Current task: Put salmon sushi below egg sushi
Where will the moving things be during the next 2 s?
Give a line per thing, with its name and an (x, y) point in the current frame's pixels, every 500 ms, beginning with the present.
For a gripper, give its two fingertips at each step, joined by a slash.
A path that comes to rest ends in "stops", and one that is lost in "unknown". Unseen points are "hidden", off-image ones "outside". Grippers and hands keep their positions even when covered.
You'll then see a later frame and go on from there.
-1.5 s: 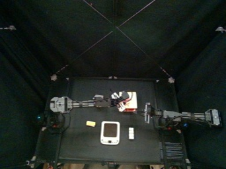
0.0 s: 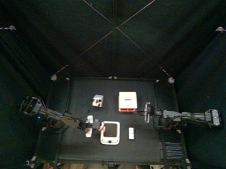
salmon sushi: (101, 129) (96, 132) (91, 135) stops
left gripper: (103, 131)/(103, 126) (98, 134)/(98, 130) (93, 138)/(93, 133) (93, 137)/(94, 129) (93, 136)/(95, 126)

